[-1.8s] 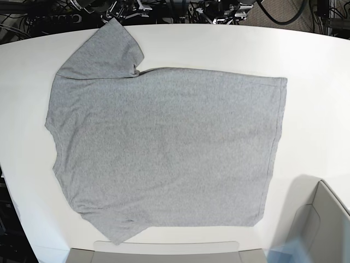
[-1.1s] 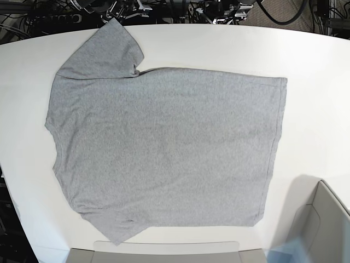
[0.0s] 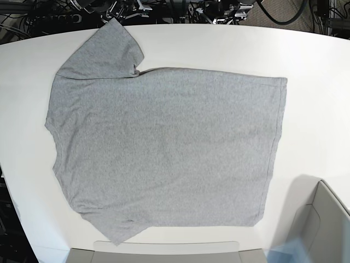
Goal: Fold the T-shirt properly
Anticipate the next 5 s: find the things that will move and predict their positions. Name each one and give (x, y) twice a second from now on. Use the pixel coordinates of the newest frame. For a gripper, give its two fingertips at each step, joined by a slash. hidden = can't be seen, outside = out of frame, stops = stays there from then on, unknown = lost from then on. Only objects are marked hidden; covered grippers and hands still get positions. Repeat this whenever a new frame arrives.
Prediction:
robot's left gripper: (199, 16)/(199, 16) (209, 17)/(209, 16) (211, 10)/(211, 10) (217, 11)/(217, 11) (238, 10)/(238, 10) (255, 10)/(255, 10) (257, 12)/(257, 12) (258, 13)/(258, 13) (258, 13)/(258, 13) (258, 13)/(258, 13) (260, 21)/(258, 21)
robot's right gripper: (129, 1)/(129, 1) (115, 5)/(115, 5) (128, 3)/(128, 3) (125, 5)/(125, 5) (116, 1)/(116, 1) (104, 1)/(104, 1) (104, 6)/(104, 6) (93, 22)/(86, 23) (102, 35)/(95, 35) (94, 38)/(88, 36) (92, 46)/(86, 44)

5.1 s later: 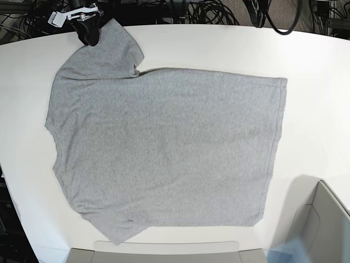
gray T-shirt: (159, 142) (159, 142) (159, 142) (159, 142) (159, 143) (159, 143) (162, 141) (177, 134) (176, 146) (175, 155) (174, 157)
robot's left gripper: (258, 21)/(256, 20) (251, 55)/(249, 55) (285, 69)/(280, 71) (284, 72)/(278, 74) (282, 82)/(277, 84) (265, 90)/(260, 91) (265, 84)/(265, 84) (281, 73)/(281, 73) (290, 99)/(290, 99) (286, 117)/(285, 117) (281, 131)/(280, 131)
robot's right gripper: (92, 46)/(86, 44) (91, 44)/(86, 42) (88, 43)/(82, 41) (98, 44)/(93, 43) (108, 44)/(102, 44) (109, 48)/(102, 48) (101, 49)/(100, 49) (85, 61)/(85, 61) (79, 88)/(78, 88) (82, 110)/(82, 111) (77, 135)/(76, 135)

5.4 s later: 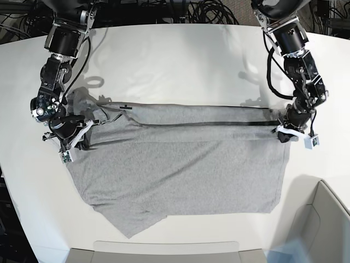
gray T-shirt: (174, 159) (174, 161) (174, 161) (174, 161) (173, 161) (175, 151) (182, 126) (183, 111) (181, 102) (186, 100) (186, 100)
robot's left gripper: (278, 137)/(277, 138) (276, 148)/(275, 149) (283, 145)/(275, 148) (283, 139)/(276, 141) (273, 132)/(271, 132) (273, 106)/(272, 106) (281, 71)/(281, 71) (285, 53)/(285, 53) (290, 54)/(290, 54) (306, 65)/(305, 65) (308, 53)/(301, 51)
robot's right gripper: (84, 146)/(83, 146) (87, 152)/(86, 152) (88, 157)/(75, 161) (85, 133)/(71, 136) (85, 127)/(79, 129) (79, 111)/(78, 112) (86, 82)/(85, 83) (84, 69)/(82, 70) (71, 74)/(63, 77) (63, 106)/(54, 109) (81, 116)/(72, 119)

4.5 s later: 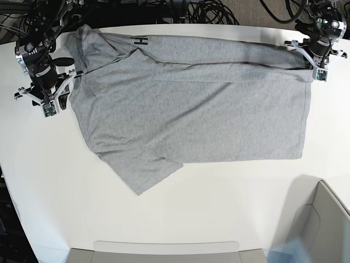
robot's left gripper: (306, 65)/(305, 65) (308, 53)/(301, 51) (311, 86)/(304, 85) (286, 108)/(278, 106) (287, 101)/(280, 99) (277, 106)/(270, 104) (275, 104)/(268, 102) (307, 157)/(296, 160) (298, 155)/(287, 159) (286, 154)/(283, 154) (285, 156)/(284, 156)
robot's right gripper: (63, 106)/(54, 109) (81, 116)/(72, 119) (95, 130)/(87, 134) (113, 150)/(106, 154) (113, 119)/(105, 123) (106, 154)/(95, 161) (115, 164)/(103, 167) (124, 165)/(113, 168) (124, 164)/(112, 166) (120, 163)/(115, 164) (118, 170)/(118, 170)

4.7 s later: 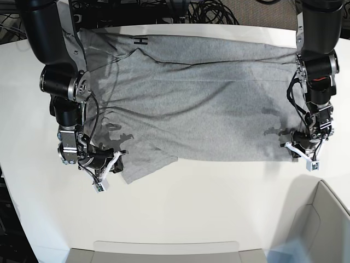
gray T-shirt: (187, 100) (188, 98) (189, 95) (190, 92) (191, 82) (190, 76) stops
robot's left gripper: (285, 154)/(284, 154) (285, 156)/(284, 156) (288, 151)/(287, 151) (301, 138)/(300, 138) (307, 115)/(306, 114) (305, 94)/(304, 93) (314, 87)/(313, 87) (311, 83)/(310, 83) (307, 81)/(306, 81) stops
robot's right gripper: (118, 164)/(118, 164) (117, 178)/(116, 178) (117, 184)/(116, 184) (105, 167)/(105, 167) (87, 137)/(86, 137) (81, 113)/(80, 113) (60, 94)/(60, 94) (72, 90)/(71, 91) (104, 102)/(92, 108) (100, 93)/(88, 98) (106, 94)/(94, 100)

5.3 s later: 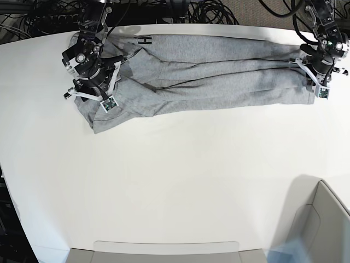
gray T-shirt: (190, 76) (190, 76) (190, 76) (189, 76) (188, 75) (187, 75) (187, 75) (187, 78) (190, 81) stops
robot's left gripper: (307, 82)/(306, 81) (304, 81)/(303, 80) (303, 80)/(302, 80) (304, 80)/(303, 80) (304, 79)/(303, 79) (323, 80)/(310, 77) (321, 70)/(309, 67) (313, 74)/(302, 72) (323, 82)/(311, 81) (334, 86)/(320, 84) (315, 84)/(300, 82)
robot's right gripper: (108, 91)/(96, 97) (119, 93)/(114, 97) (112, 90)/(111, 90) (90, 75)/(89, 76) (89, 73)/(88, 73) (85, 80)/(74, 85) (88, 82)/(76, 87) (88, 81)/(77, 87) (89, 82)/(78, 87) (90, 82)/(78, 87) (92, 84)/(80, 89)

